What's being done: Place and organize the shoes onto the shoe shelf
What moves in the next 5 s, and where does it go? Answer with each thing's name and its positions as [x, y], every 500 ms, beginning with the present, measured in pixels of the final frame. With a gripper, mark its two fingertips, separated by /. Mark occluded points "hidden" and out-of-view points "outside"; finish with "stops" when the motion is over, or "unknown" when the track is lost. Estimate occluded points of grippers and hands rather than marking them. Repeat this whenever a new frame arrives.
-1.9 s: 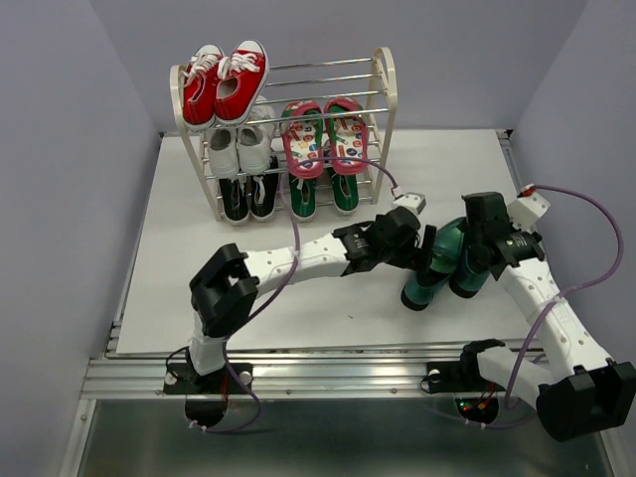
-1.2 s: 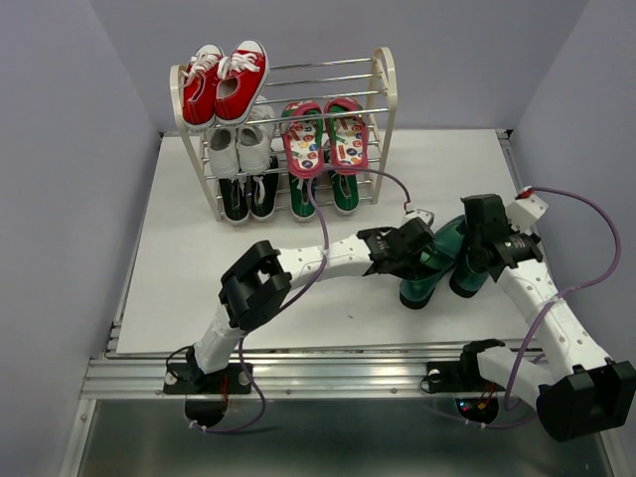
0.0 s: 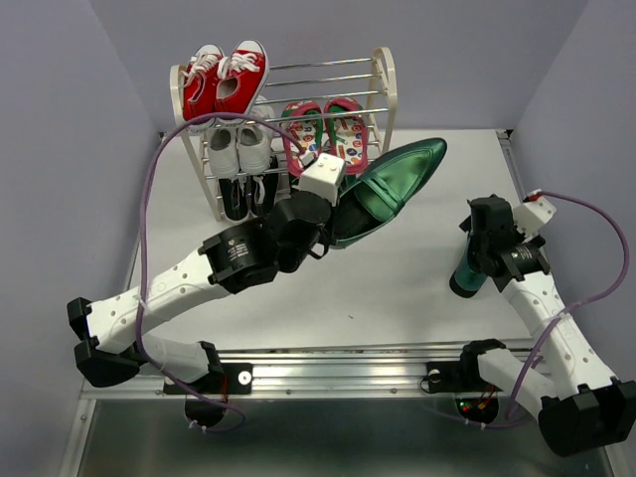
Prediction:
green loafer: [381, 196] [354, 90] [309, 67] [296, 68] [294, 78] stops
green loafer: [480, 251] [480, 251] [480, 251] [480, 251] [480, 251] [480, 251] [480, 251] [480, 251] [480, 251] [470, 229] [462, 125]
robot's left gripper: [334, 209]/[334, 209] [302, 117]/[302, 117] [268, 96]/[268, 96] [264, 99]/[267, 97] [263, 87]/[283, 73] [272, 86]/[293, 73] [266, 94]/[300, 79] [230, 149]/[265, 139] [237, 203]/[269, 195] stops
robot's right gripper: [479, 222]/[508, 249] [477, 223]/[506, 249] [476, 224]/[505, 250] [473, 224]/[502, 249] [471, 225]/[500, 250] [462, 225]/[492, 249] [453, 234]/[484, 255] [463, 254]/[494, 276] [464, 266]/[492, 286] [471, 264]/[473, 265] [479, 173]/[481, 175]

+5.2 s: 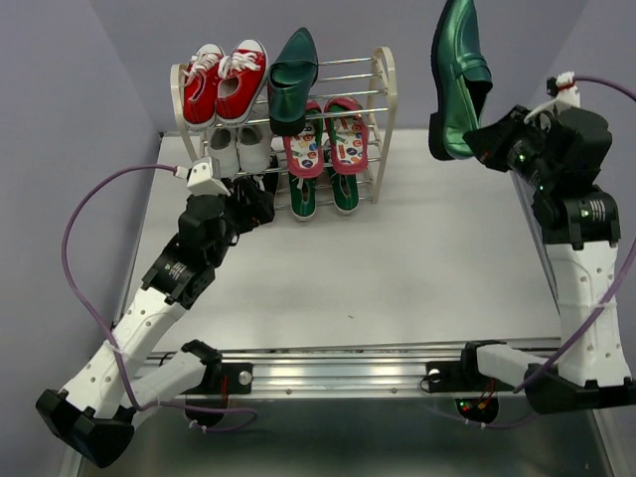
green loafer: [292, 81] [292, 81] [292, 81] [292, 81] [292, 81] [292, 81] [292, 81] [294, 81] [302, 79] [308, 79] [309, 79]
green loafer: [459, 77] [371, 46] [337, 50] [354, 57] [345, 67] [345, 75] stops
robot's left gripper: [239, 204]/[271, 195] [240, 207]/[272, 197] [237, 208]/[270, 197] [237, 208]/[270, 197] [236, 207]/[269, 196] [243, 172]/[277, 163] [260, 118]/[298, 115] [275, 105]/[302, 104] [284, 102]/[310, 100] [297, 106]/[323, 101] [304, 104]/[344, 98]
robot's right gripper: [467, 133]/[470, 133] [356, 85]/[360, 85] [360, 81]/[365, 81] [361, 85]/[366, 86] [343, 76]/[369, 79] [341, 70]/[385, 74] [350, 94]/[392, 91] [351, 99]/[374, 95] [351, 95]/[370, 93] [351, 95]/[369, 93] [343, 100]/[378, 97]

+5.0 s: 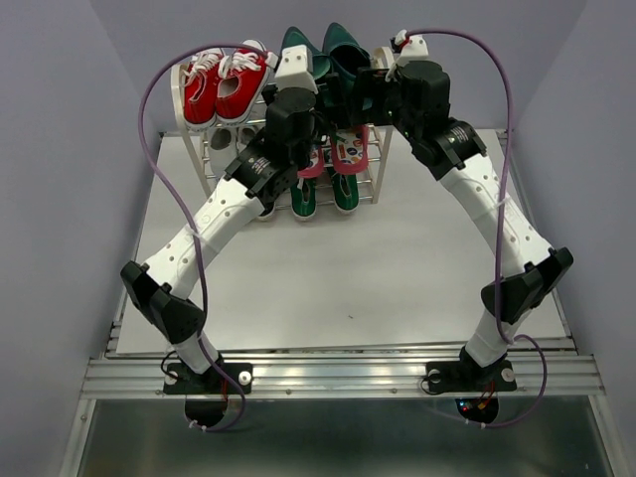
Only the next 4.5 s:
robot's left gripper: [304, 104]/[344, 98] [244, 113]/[287, 104] [190, 126]/[232, 114] [199, 112]/[240, 108] [218, 103]/[254, 103] [220, 101]/[242, 99] [235, 104]/[238, 103] [235, 105]/[238, 103] [219, 113]/[250, 98] [207, 190]/[241, 173]
robot's right gripper: [343, 100]/[378, 97] [352, 100]/[391, 97] [383, 140]/[423, 138] [388, 144]/[428, 143] [388, 145]/[428, 143] [388, 145]/[428, 143] [387, 147]/[427, 145] [390, 148]/[431, 146] [391, 150]/[431, 148] [404, 187]/[441, 193]

